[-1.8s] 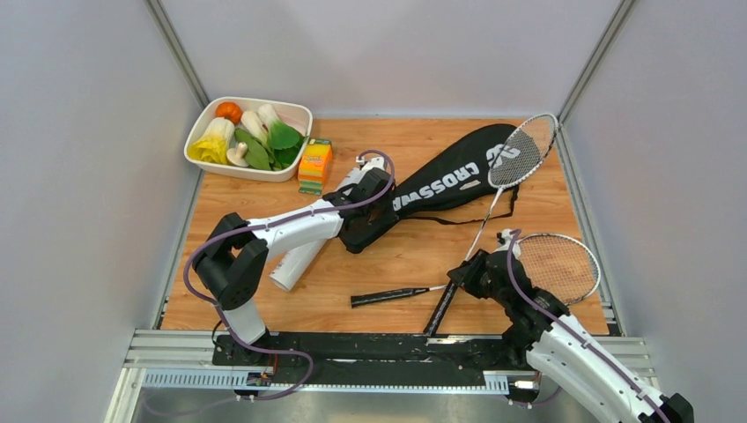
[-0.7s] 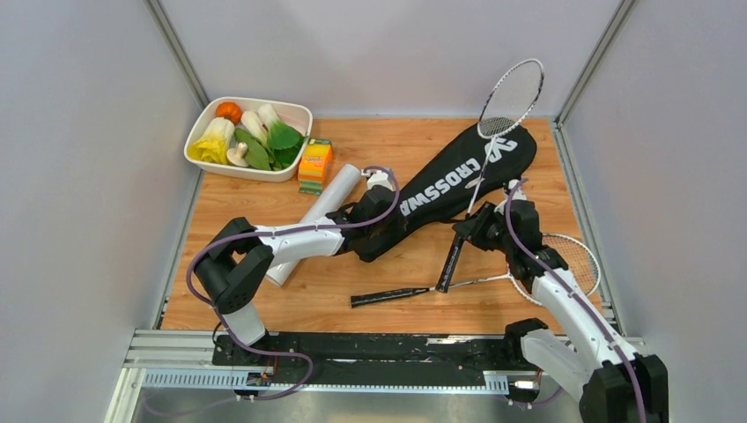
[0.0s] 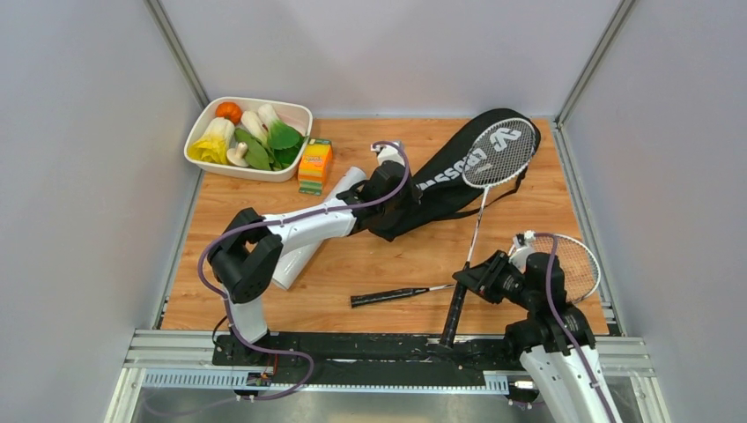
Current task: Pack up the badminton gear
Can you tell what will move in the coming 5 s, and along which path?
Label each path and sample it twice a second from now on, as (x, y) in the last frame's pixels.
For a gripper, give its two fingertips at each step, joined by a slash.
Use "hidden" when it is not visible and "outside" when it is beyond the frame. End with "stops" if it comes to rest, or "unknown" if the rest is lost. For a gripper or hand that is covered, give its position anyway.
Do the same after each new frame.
white badminton racket: (484, 219) (505, 232) (492, 224) (494, 230) (496, 239) (486, 239) (474, 237) (467, 230) (464, 217) (462, 203) (463, 197)
black Crossway racket bag: (461, 173) (468, 165) (468, 167) (463, 171) (462, 164) (463, 168) (463, 172) (461, 178) (458, 183) stops
robot's left gripper: (420, 191)/(420, 191) (421, 169)/(421, 169) (424, 179)/(424, 179) (418, 191)/(418, 191) (424, 165)/(424, 165) (425, 177)/(425, 177) (426, 190)/(426, 190) (426, 216)/(426, 216) (427, 223)/(427, 223) (423, 235)/(423, 235) (426, 233)/(426, 233)
robot's right gripper: (455, 275)/(458, 278) (466, 286)/(469, 290) (455, 281)/(458, 284) (455, 280)/(457, 284) (459, 288)/(461, 292) (449, 285)/(450, 289) (441, 282)/(441, 286) (438, 267)/(439, 271) (433, 259)/(434, 263) (431, 237)/(433, 241) (432, 224)/(434, 228)

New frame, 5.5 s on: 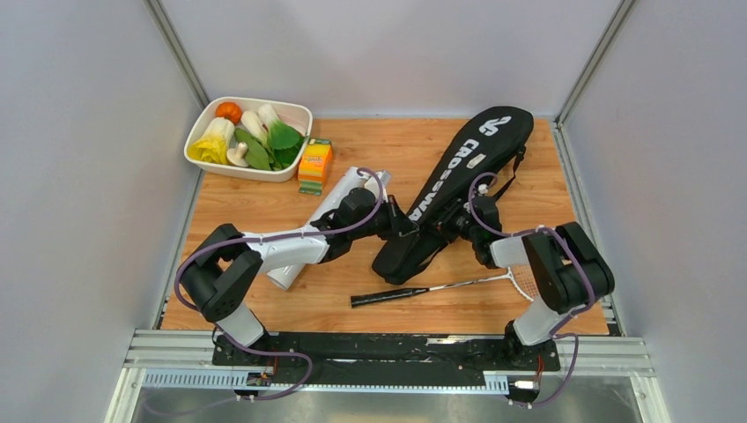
white badminton racket: (488, 278) (488, 278) (488, 278) (488, 278) (488, 278) (488, 278) (488, 279) (487, 272) (498, 255) (509, 245) (513, 237)
robot's left gripper: (418, 228)/(418, 228) (417, 226)/(417, 226) (413, 230)/(413, 230) (404, 233)/(414, 234) (393, 247)/(402, 263) (378, 289)/(384, 308) (380, 298)/(385, 313) (385, 305)/(387, 310) (408, 301)/(412, 306) (421, 298)/(425, 302) (428, 297)/(432, 301)
robot's right gripper: (421, 216)/(423, 220) (416, 211)/(419, 215) (423, 203)/(435, 217) (454, 215)/(466, 233) (474, 224)/(487, 241) (479, 225)/(493, 240) (479, 226)/(493, 242) (467, 239)/(479, 255) (449, 267)/(459, 284) (447, 259)/(454, 273) (449, 267)/(450, 269)

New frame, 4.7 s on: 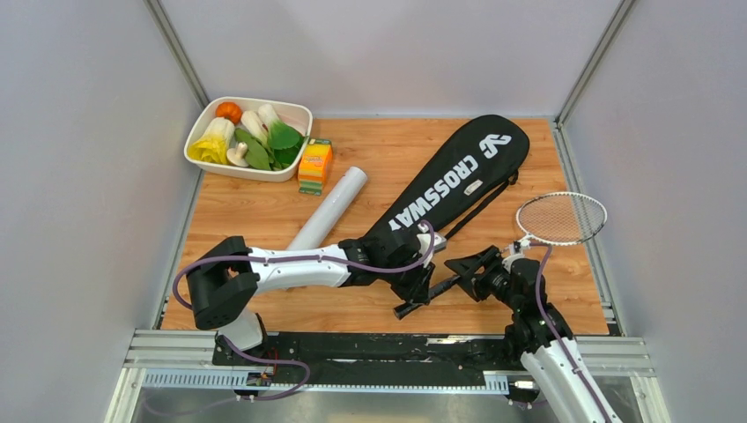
white badminton racket: (510, 248) (512, 232) (493, 230) (484, 226) (493, 227) (493, 234) (494, 241) (491, 234) (477, 239) (470, 234) (462, 221)
robot's left gripper: (424, 298)/(428, 301) (424, 291)/(435, 301) (402, 224)/(419, 238) (402, 229)/(414, 246) (402, 240)/(411, 256) (406, 241)/(406, 241) (410, 222)/(410, 222) (423, 217)/(423, 217) (423, 229)/(423, 229) (422, 233)/(422, 233) (422, 240)/(422, 240)
robot's right gripper: (446, 263)/(452, 276) (449, 266)/(450, 268) (442, 276)/(444, 278) (440, 278)/(442, 280) (446, 277)/(448, 279) (447, 279)/(449, 281) (447, 286)/(449, 288) (442, 276)/(443, 278) (433, 276)/(434, 279) (429, 278)/(430, 280) (426, 262)/(427, 265)

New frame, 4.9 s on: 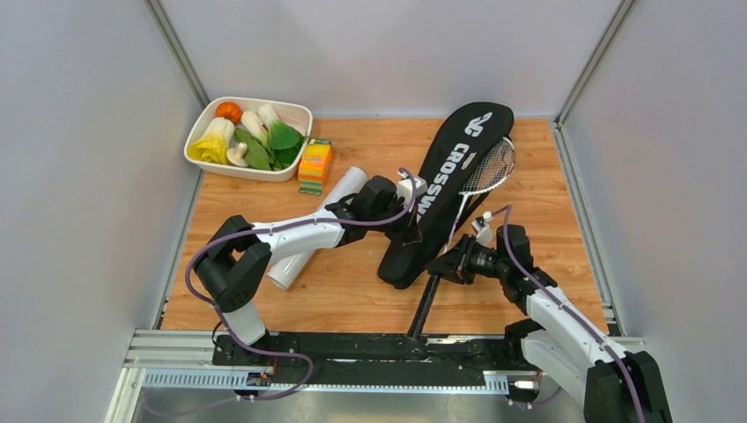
white badminton racket: (463, 223) (458, 213) (456, 207) hidden hidden hidden hidden hidden hidden hidden hidden
robot's left gripper: (422, 239)/(422, 239) (420, 244)/(420, 244) (422, 252)/(422, 252) (425, 250)/(425, 250) (420, 254)/(420, 254) (411, 259)/(420, 263) (401, 264)/(411, 269) (365, 248)/(389, 259) (353, 244)/(368, 266) (363, 278)/(370, 308) (363, 277)/(374, 304)
robot's right gripper: (426, 265)/(427, 268) (428, 250)/(430, 252) (428, 233)/(430, 235) (429, 223)/(431, 226) (431, 219)/(444, 231) (447, 216)/(468, 233) (450, 213)/(470, 227) (448, 213)/(459, 222) (447, 210)/(447, 211) (444, 201)/(444, 201) (443, 197)/(443, 197)

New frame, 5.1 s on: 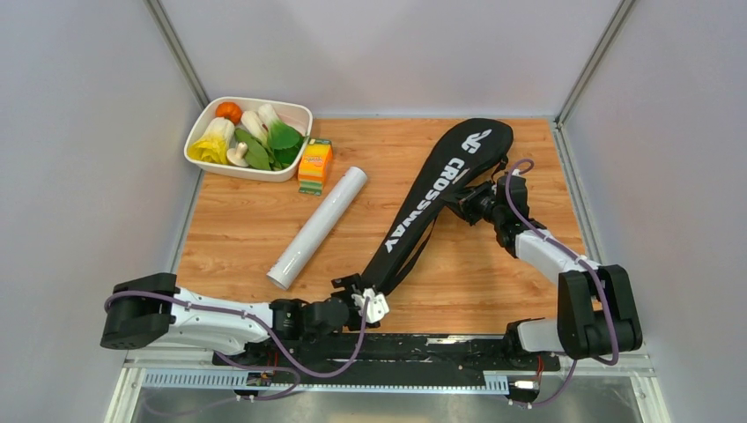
black Crossway racket bag: (445, 195) (441, 194) (439, 192) (437, 189) (434, 188) stops
robot's left gripper: (361, 277)/(373, 303) (362, 281)/(363, 283) (351, 263)/(351, 263) (343, 257)/(343, 257) stops
robot's right gripper: (443, 196)/(443, 197) (443, 197)/(443, 199) (467, 177)/(479, 184) (502, 186)/(516, 194) (489, 187)/(502, 196) (488, 180)/(488, 180) (510, 173)/(511, 174) (499, 175)/(509, 183) (494, 169)/(503, 171) (482, 170)/(493, 171) (477, 179)/(492, 188)

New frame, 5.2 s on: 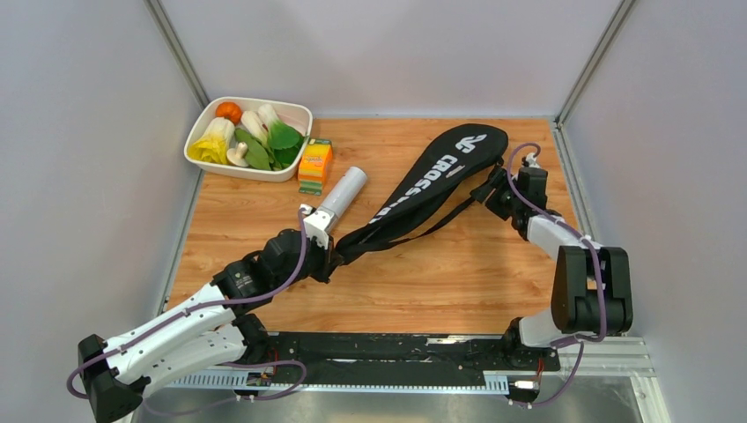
robot's left gripper: (342, 257)/(342, 257) (343, 256)/(343, 256) (343, 256)/(343, 256) (342, 257)/(342, 257) (343, 260)/(343, 260) (347, 265)/(347, 265) (349, 265)/(349, 265) (348, 259)/(348, 259) (341, 252)/(341, 252) (336, 250)/(336, 250) (334, 244)/(334, 244)
robot's right gripper: (472, 191)/(486, 201) (457, 199)/(467, 210) (459, 206)/(460, 206) (451, 156)/(451, 156) (448, 129)/(448, 129) (436, 122)/(435, 130) (437, 131)/(453, 143) (484, 149)/(502, 154) (488, 176)/(503, 173) (492, 167)/(508, 159) (490, 163)/(505, 153)

